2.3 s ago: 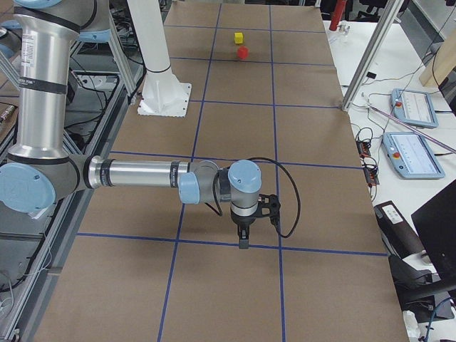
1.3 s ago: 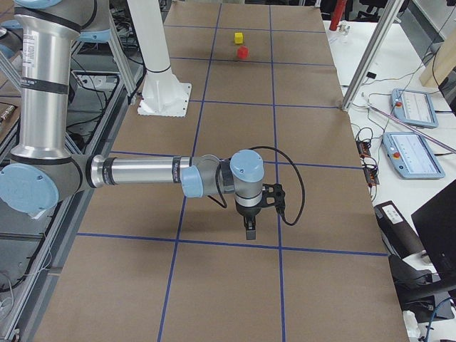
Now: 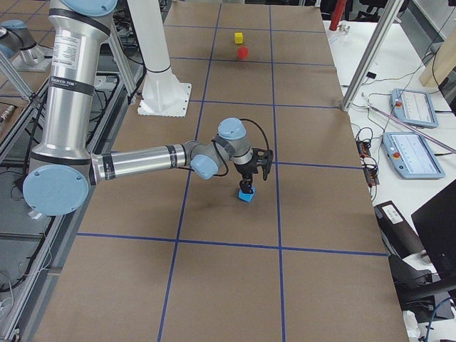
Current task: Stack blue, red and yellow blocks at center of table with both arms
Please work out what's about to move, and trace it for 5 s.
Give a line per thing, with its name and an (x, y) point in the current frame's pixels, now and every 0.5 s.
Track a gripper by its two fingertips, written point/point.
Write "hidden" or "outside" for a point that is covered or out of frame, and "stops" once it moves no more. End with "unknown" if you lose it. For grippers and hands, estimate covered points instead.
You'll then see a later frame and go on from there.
blue block: (247, 194) (247, 194) (247, 194) (247, 194) (250, 175) (257, 140) (259, 109) (257, 98) (257, 99) stops
robot's right gripper: (256, 174)/(252, 193) (255, 176)/(248, 192) (251, 182)/(244, 197) (249, 187)/(242, 201) (251, 184)/(248, 192) (259, 141)/(260, 149) (258, 103)/(259, 110) (255, 93)/(257, 100) (256, 96)/(257, 102) (256, 94)/(256, 104) (278, 88)/(278, 100)

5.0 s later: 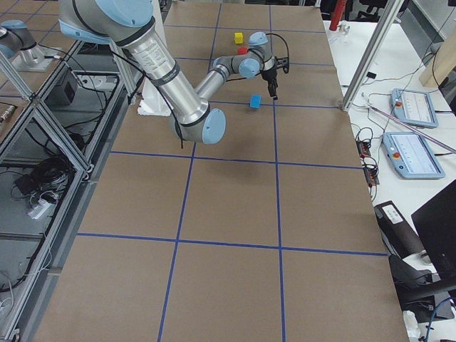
red block: (242, 53) (242, 53) (242, 53) (242, 53) (242, 53) (242, 53) (243, 54) (249, 65) (256, 76) (259, 84) (257, 89)
robot's left gripper: outside outside (260, 19)/(252, 23) (252, 37)/(243, 42) (246, 46)/(238, 51) (245, 49)/(237, 54) (244, 52)/(239, 55) (250, 53)/(246, 56) (258, 68)/(256, 73) (259, 87)/(257, 92) (257, 90)/(255, 95)
robot's right gripper: (275, 89)/(275, 100) (300, 103)/(302, 117) (296, 150)/(303, 168) (277, 190)/(285, 212) (270, 200)/(277, 223) (269, 201)/(276, 225) (267, 203)/(274, 227) (258, 213)/(262, 238) (255, 216)/(259, 241) stops

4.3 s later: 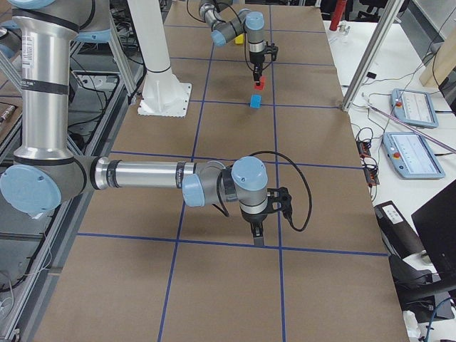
red block: (259, 83) (258, 87) (257, 91) stops
robot's left gripper: (259, 82)/(258, 87) (258, 89)/(256, 95) (257, 91)/(254, 97) (257, 91)/(255, 97) (257, 89)/(254, 98) (260, 82)/(256, 91) (259, 52)/(254, 60) (252, 25)/(248, 33) (243, 25)/(243, 32) (239, 29)/(240, 35) (237, 32)/(238, 39)

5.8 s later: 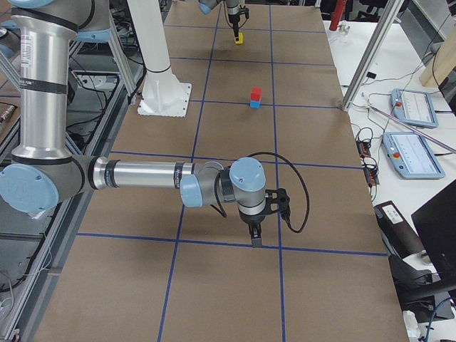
yellow block: (239, 38) (247, 45) (255, 52) (260, 60) (259, 70) (258, 80) (258, 86) stops
robot's left gripper: (236, 36)/(237, 42) (238, 38)/(237, 42) (250, 44)/(249, 49) (263, 64)/(261, 70) (262, 80)/(260, 86) (258, 84)/(256, 90) (257, 85)/(255, 91) (256, 85)/(254, 91) (256, 85)/(254, 91) (256, 79)/(251, 89) (257, 43)/(251, 52)
robot's right gripper: (254, 218)/(257, 243) (254, 218)/(257, 243) (253, 220)/(256, 245) (252, 223)/(254, 248) (250, 225)/(252, 250) (250, 225)/(252, 251) (250, 225)/(252, 251) (250, 225)/(252, 251) (250, 225)/(252, 251) (250, 225)/(252, 251) (247, 227)/(249, 253)

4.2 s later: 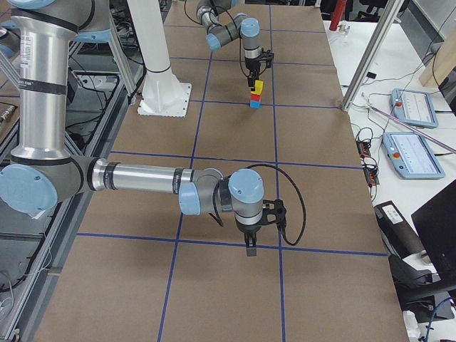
robot's left gripper: (256, 83)/(253, 91) (254, 72)/(249, 82) (262, 30)/(255, 39) outside/(264, 4) outside outside outside stops
robot's right gripper: (250, 225)/(252, 251) (249, 226)/(252, 251) (246, 228)/(248, 253) stops

